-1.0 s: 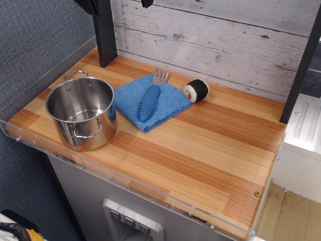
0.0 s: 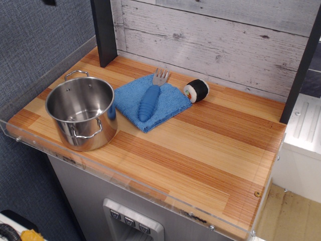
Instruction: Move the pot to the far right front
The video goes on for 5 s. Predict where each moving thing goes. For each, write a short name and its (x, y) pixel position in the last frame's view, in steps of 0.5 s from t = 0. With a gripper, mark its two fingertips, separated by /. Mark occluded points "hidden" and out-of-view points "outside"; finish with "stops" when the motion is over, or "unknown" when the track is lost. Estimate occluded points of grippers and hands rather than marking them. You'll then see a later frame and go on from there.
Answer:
steel pot: (83, 112) (83, 112) (83, 112) (83, 112) (81, 112) (77, 113) (72, 115) (60, 105) (32, 68) (45, 44) (75, 40)
black robot gripper: outside outside (49, 74)/(92, 67) (75, 96)/(115, 90) (87, 104)/(120, 101) (97, 107)/(114, 106) (101, 107)/(107, 107) (88, 95)/(94, 94) (58, 53)/(65, 52) (71, 23)/(79, 23) (104, 19)/(113, 18)

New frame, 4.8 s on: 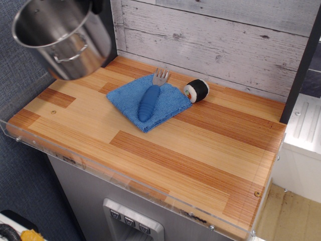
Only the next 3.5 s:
steel pot: (62, 36) (96, 46) (136, 77) (167, 117) (187, 142) (184, 148) stops
black robot gripper: (89, 14)/(98, 14) (127, 26)/(135, 26) (171, 66)/(178, 66) (203, 113)/(210, 114) (221, 144)/(227, 145) (205, 148)/(236, 151) (200, 143)/(243, 148) (194, 104)/(245, 107)

